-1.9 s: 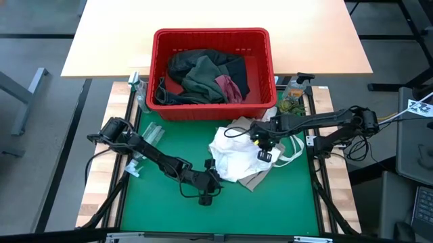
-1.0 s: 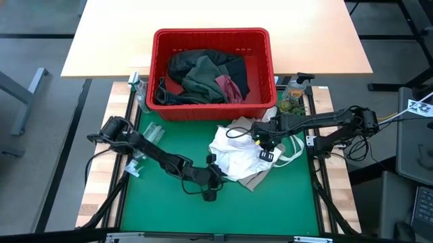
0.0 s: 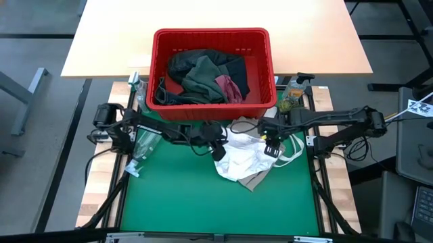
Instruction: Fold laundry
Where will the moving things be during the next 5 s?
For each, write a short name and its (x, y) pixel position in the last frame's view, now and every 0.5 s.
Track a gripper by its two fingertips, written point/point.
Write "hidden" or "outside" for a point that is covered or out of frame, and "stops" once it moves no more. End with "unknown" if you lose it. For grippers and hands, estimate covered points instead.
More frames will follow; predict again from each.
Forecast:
white garment: (242, 153) (242, 154) (243, 154) (243, 155) (243, 155) (243, 155) (243, 155) (243, 155) (244, 153) (248, 149) (250, 148)
left gripper: (226, 134)/(228, 142) (223, 132)/(225, 137) (221, 133)/(223, 137) (227, 143)/(229, 149) (233, 156)/(234, 164) (233, 164)/(232, 173) (231, 171)/(227, 180) (232, 174)/(229, 178) (235, 166)/(234, 168) (239, 147)/(239, 149) (240, 140)/(240, 142)
right gripper: (261, 136)/(263, 143) (263, 149)/(265, 155) (265, 155)/(267, 162) (267, 156)/(268, 164) (267, 156)/(268, 163) (267, 156)/(267, 163) (267, 156)/(267, 163) (267, 156)/(267, 163) (266, 156)/(266, 163) (260, 149)/(261, 157) (256, 145)/(257, 153)

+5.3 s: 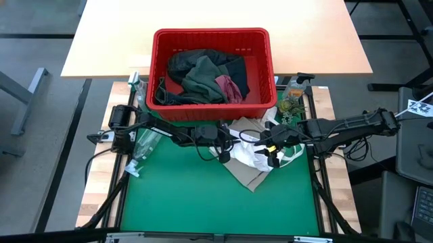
left gripper: (241, 138)/(241, 141) (238, 129)/(237, 136) (237, 132)/(236, 139) (236, 135)/(235, 142) (235, 139)/(234, 147) (233, 145)/(232, 152) (231, 151)/(230, 157) (229, 149)/(229, 155) stops
right gripper: (254, 144)/(255, 152) (250, 143)/(250, 151) (248, 143)/(249, 150) (247, 142)/(248, 150) (246, 144)/(248, 151) (248, 149)/(250, 156) (250, 154)/(252, 162) (256, 157)/(258, 164) (264, 163)/(266, 170) (267, 168)/(268, 173) (264, 170)/(265, 173)

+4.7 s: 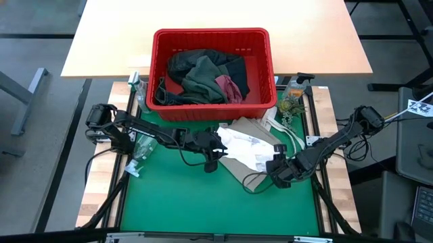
white garment: (248, 148) (248, 148) (239, 147) (232, 145) stops
left gripper: (227, 148)/(227, 154) (227, 148)/(227, 154) (227, 148)/(227, 154) (227, 148)/(227, 154) (228, 148)/(228, 154) (228, 148)/(228, 154) (228, 148)/(228, 154) (231, 148)/(231, 154) (232, 152)/(231, 158) (229, 142)/(229, 148) (208, 123)/(210, 129)
right gripper: (267, 169)/(268, 173) (262, 171)/(264, 173) (245, 163)/(246, 165) (234, 156)/(235, 158) (231, 154)/(232, 156) (230, 152)/(231, 154) (230, 150)/(231, 154) (239, 147)/(242, 153) (245, 148)/(246, 152) (241, 148)/(242, 151) (241, 148)/(242, 151)

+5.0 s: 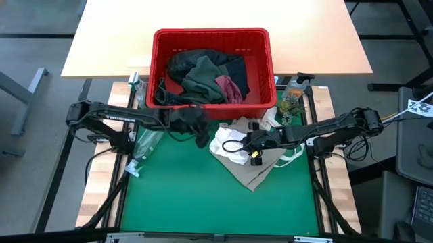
white garment: (231, 144) (231, 144) (231, 144) (231, 144) (232, 144) (235, 143) (239, 145) (242, 147) (243, 149) stops
left gripper: (208, 123)/(210, 129) (210, 132)/(212, 138) (214, 135)/(213, 140) (217, 136)/(216, 140) (220, 137)/(219, 140) (226, 138)/(225, 141) (235, 142)/(234, 144) (242, 146)/(241, 149) (244, 149)/(243, 151) (244, 150)/(244, 152) (247, 153)/(246, 155)
right gripper: (241, 148)/(242, 151) (241, 148)/(242, 151) (241, 148)/(242, 151) (241, 148)/(242, 151) (241, 148)/(242, 151) (241, 148)/(242, 151) (244, 147)/(245, 149) (244, 146)/(245, 149) (245, 145)/(246, 149) (252, 144)/(254, 148) (252, 141)/(254, 146)

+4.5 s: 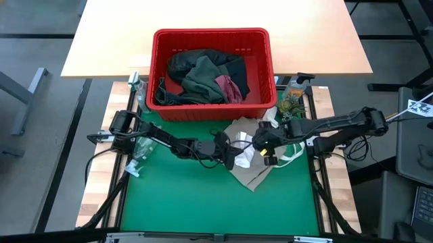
left gripper: (244, 150)/(244, 152) (247, 153)/(246, 155) (250, 157)/(248, 159) (252, 158)/(250, 162) (253, 153)/(254, 159) (253, 151)/(253, 159) (246, 156)/(247, 163) (243, 157)/(245, 163) (242, 157)/(244, 163) (242, 153)/(244, 159) (242, 151)/(244, 157)
right gripper: (252, 144)/(254, 148) (252, 141)/(254, 146) (251, 138)/(253, 143) (250, 135)/(252, 140) (251, 132)/(253, 138) (250, 142)/(251, 148) (251, 148)/(253, 154) (251, 148)/(253, 154) (250, 146)/(252, 152) (252, 142)/(253, 149) (255, 140)/(255, 148)

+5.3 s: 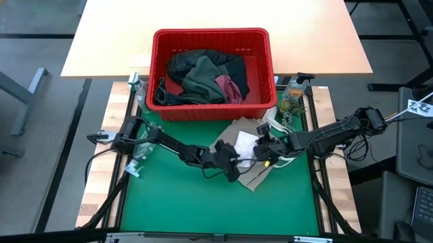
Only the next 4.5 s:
left gripper: (240, 155)/(242, 161) (240, 156)/(241, 162) (239, 157)/(240, 163) (239, 158)/(239, 163) (240, 158)/(241, 163) (240, 156)/(241, 160) (237, 152)/(237, 156) (227, 136)/(227, 141) (215, 114)/(214, 119) (202, 92)/(202, 98)
right gripper: (255, 140)/(256, 148) (256, 140)/(256, 148) (257, 140)/(257, 148) (258, 140)/(258, 148) (252, 149)/(254, 156) (248, 157)/(250, 162) (247, 158)/(249, 162) (246, 154)/(248, 157) (244, 146)/(246, 149) (242, 139)/(244, 142)

